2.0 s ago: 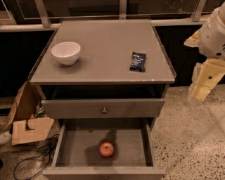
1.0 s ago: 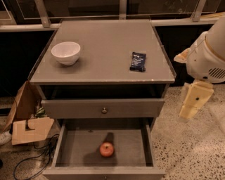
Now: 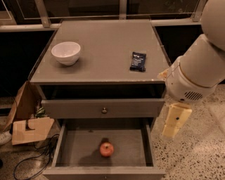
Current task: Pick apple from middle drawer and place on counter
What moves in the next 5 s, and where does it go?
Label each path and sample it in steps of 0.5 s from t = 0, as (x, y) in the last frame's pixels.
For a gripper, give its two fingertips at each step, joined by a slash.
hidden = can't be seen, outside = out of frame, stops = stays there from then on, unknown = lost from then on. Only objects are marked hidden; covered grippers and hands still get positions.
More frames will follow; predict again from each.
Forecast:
robot gripper: (167, 138)/(158, 76) (152, 145)/(146, 85) (137, 152)/(134, 94) (126, 157)/(125, 102) (124, 160)/(123, 105) (115, 163)/(115, 110) (114, 164)/(114, 112) (106, 167)/(104, 120) (103, 167)/(101, 122) (103, 166)/(101, 123) (105, 166)/(104, 127)

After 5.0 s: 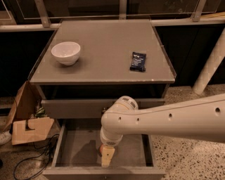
robot gripper: (105, 166)/(104, 127) (102, 166)/(102, 129) (100, 166)/(101, 130) (101, 161)/(102, 129) (101, 161)/(102, 129) (100, 161)/(103, 130) (101, 161)/(103, 131) (102, 161)/(105, 131) (103, 161)/(106, 130) (103, 163)/(105, 132) (103, 163)/(105, 133)

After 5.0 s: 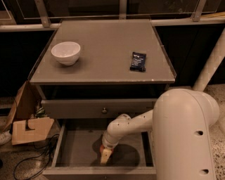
red apple: (107, 149) (107, 149) (107, 148) (107, 147) (107, 147) (110, 144) (114, 140) (115, 138) (116, 133) (117, 132) (119, 128)
robot gripper: (103, 163)/(105, 133) (103, 160)/(105, 137) (103, 157)/(104, 141) (103, 156)/(105, 141) (103, 156)/(105, 141) (106, 154)/(107, 138) (110, 149)/(111, 132) (111, 148)/(112, 130) (113, 144)/(113, 124) (113, 143)/(113, 123) (115, 140)/(115, 119)

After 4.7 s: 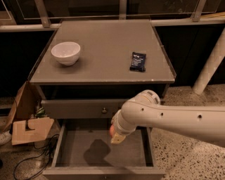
red apple: (117, 131) (119, 127) (120, 121) (121, 115) (122, 109) (123, 105) (124, 96) (125, 77) (125, 65) (119, 65) (113, 64)
robot gripper: (114, 143)/(114, 122) (116, 139)/(115, 117) (117, 134)/(116, 111) (117, 128)/(117, 105) (118, 122)/(118, 99) (119, 118)/(119, 95) (120, 109)/(119, 86) (121, 90)/(120, 67) (122, 79)/(120, 56) (117, 79)/(112, 55) (112, 77)/(105, 55)

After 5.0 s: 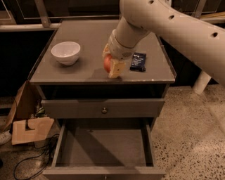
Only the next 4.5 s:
red apple: (113, 64) (113, 60) (111, 57) (107, 55) (104, 53) (99, 53) (97, 56) (96, 59) stops
robot gripper: (112, 77)/(105, 55) (112, 73)/(105, 51) (110, 70)/(103, 49) (107, 68)/(99, 47) (103, 66)/(96, 45) (100, 65)/(91, 45) (98, 68)/(88, 49) (98, 71)/(87, 53) stops

